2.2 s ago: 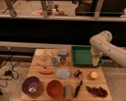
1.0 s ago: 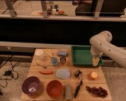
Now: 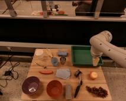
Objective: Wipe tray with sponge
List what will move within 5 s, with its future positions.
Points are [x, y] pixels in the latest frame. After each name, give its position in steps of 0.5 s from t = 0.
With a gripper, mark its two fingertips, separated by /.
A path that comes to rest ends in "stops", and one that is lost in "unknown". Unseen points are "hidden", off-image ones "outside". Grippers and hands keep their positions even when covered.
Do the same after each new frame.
robot's right gripper: [94, 64]/[91, 51] [91, 65]/[88, 52] [83, 63]/[80, 51] [81, 62]/[78, 51] [76, 62]/[74, 51] [73, 61]/[71, 50] [72, 61]/[70, 50] [66, 59]/[65, 49] [65, 59]/[64, 49] [62, 57]/[61, 48] [60, 55]/[58, 45]

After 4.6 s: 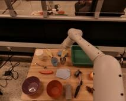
robot's right gripper: [61, 57]/[60, 47] [60, 55]/[58, 45] [59, 55]/[58, 45] [57, 54]/[55, 44] [59, 54]/[57, 45] [59, 54]/[58, 45] [60, 55]/[59, 46] [60, 55]/[58, 46] [60, 56]/[58, 47] [60, 56]/[59, 47] [61, 56]/[59, 48]

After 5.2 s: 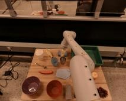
robot's right gripper: [61, 56]/[59, 48] [61, 57]/[59, 48] [62, 58]/[61, 51] [61, 57]/[61, 52] [61, 55]/[61, 55] stops

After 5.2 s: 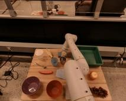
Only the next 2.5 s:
blue sponge: [63, 54] [63, 54] [63, 54] [63, 53] [62, 52] [61, 50]
robot's right gripper: [61, 55]/[61, 55] [61, 55]/[61, 55] [62, 54]/[62, 54] [61, 53]/[61, 53] [60, 53]/[60, 52] [60, 50]/[60, 49]

